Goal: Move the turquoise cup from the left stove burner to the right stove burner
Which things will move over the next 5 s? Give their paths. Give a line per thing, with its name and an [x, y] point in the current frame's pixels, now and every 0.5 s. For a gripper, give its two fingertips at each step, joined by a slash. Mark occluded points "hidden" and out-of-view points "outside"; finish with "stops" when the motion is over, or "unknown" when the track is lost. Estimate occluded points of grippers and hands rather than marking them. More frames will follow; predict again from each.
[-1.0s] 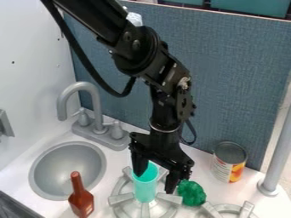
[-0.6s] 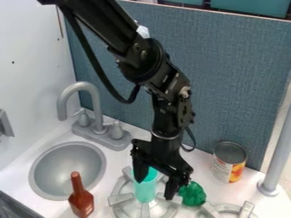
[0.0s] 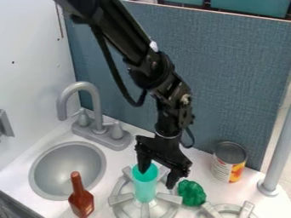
turquoise cup: [145, 182] [145, 181] [141, 177] [137, 174] [168, 178] [208, 202] [222, 210] [230, 215] [236, 216] [237, 216] [239, 216]
robot gripper: [142, 172]/[170, 188] [143, 175]/[168, 189] [142, 175]/[158, 185] [142, 176]/[149, 181] [173, 183]/[178, 190] [213, 210]/[218, 213] outside outside outside outside outside

